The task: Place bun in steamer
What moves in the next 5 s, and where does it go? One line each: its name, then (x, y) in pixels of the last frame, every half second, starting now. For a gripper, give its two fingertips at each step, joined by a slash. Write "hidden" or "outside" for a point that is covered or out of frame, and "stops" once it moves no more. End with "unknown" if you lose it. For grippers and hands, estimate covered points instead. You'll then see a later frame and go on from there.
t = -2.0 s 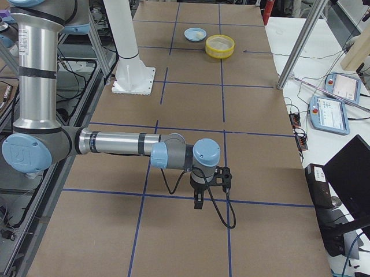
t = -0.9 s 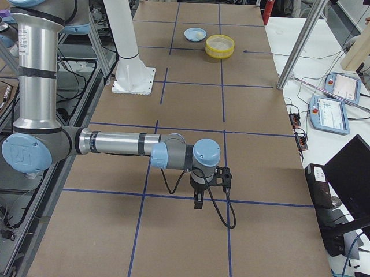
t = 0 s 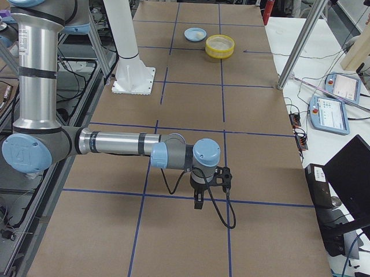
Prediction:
white bun: (198, 35) (198, 35) (198, 35) (198, 35) (198, 35) (198, 35) (198, 35) (198, 35) (198, 35) (198, 31) (198, 26)
robot's left gripper: outside/(207, 4) (206, 16)/(205, 21) (205, 25)/(203, 31) (203, 29)/(201, 35) (202, 31)/(199, 37) (200, 33)/(198, 38) (199, 34)/(197, 39) (199, 34)/(197, 39) stops

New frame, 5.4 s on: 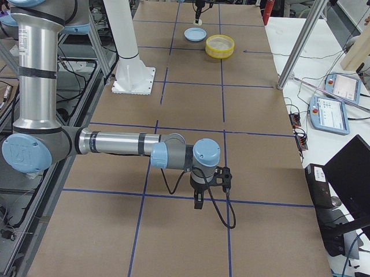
white bun: (198, 22) (212, 18) (222, 18) (221, 28) (220, 38) (220, 44) stops
robot's left gripper: (197, 25)/(196, 26) (212, 12)/(212, 13) (223, 24)/(222, 25) (219, 43)/(219, 44) (219, 45)/(218, 46) (219, 44)/(218, 47) (222, 37)/(219, 43) (226, 14)/(224, 19) outside outside outside

